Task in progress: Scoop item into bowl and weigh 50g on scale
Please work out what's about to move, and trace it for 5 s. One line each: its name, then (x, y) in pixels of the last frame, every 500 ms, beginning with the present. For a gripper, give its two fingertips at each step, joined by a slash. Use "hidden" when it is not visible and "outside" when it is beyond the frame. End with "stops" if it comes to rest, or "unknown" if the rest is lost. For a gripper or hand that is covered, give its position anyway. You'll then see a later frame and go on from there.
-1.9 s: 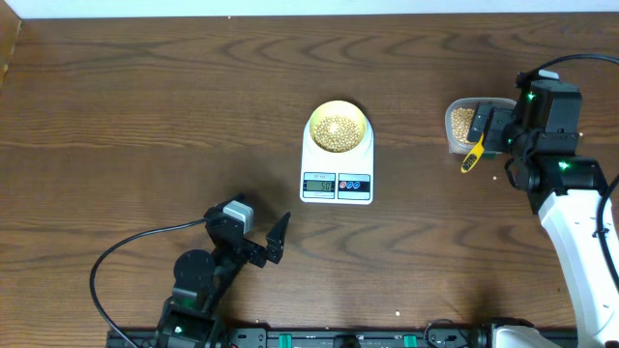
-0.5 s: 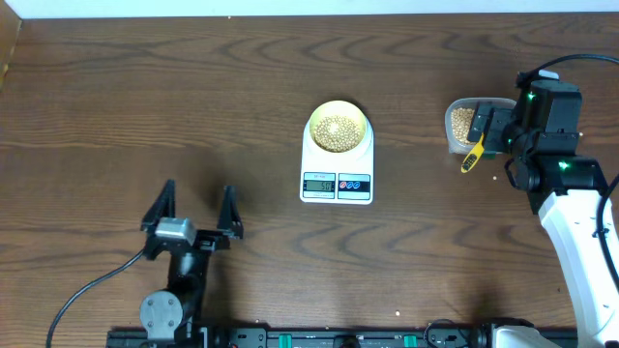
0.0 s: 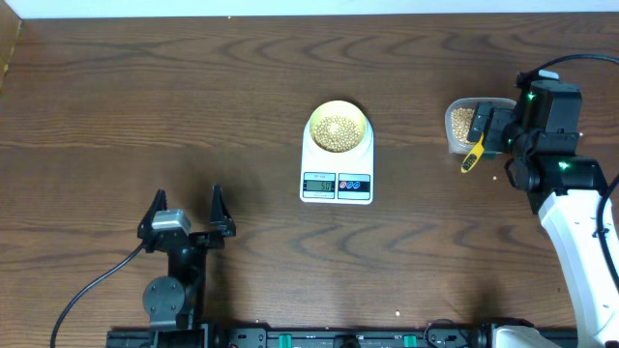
robot's right gripper: (478, 111)/(531, 121) (478, 111)/(531, 121) (478, 111)/(531, 121) (478, 111)/(531, 121) (478, 111)/(531, 121) (478, 111)/(531, 121) (478, 112)/(531, 121) (480, 128)/(536, 137) (461, 157)/(515, 162) (462, 181)/(515, 185) (460, 189)/(512, 194)

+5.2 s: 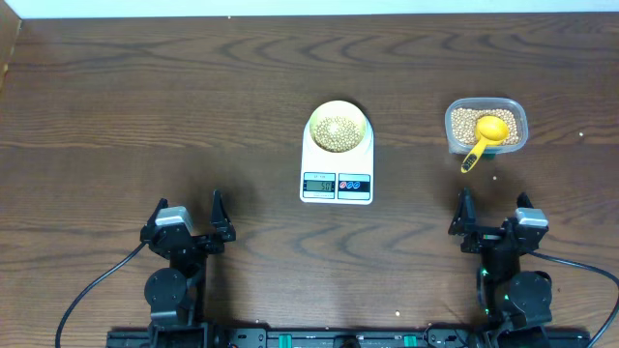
robot's right gripper: (465, 190)/(517, 195) (476, 189)/(531, 197) (492, 189)/(549, 201) (493, 189)/(550, 201) (492, 190)/(548, 200) (491, 190)/(548, 200) (476, 192)/(533, 196) (475, 192)/(530, 195) stops

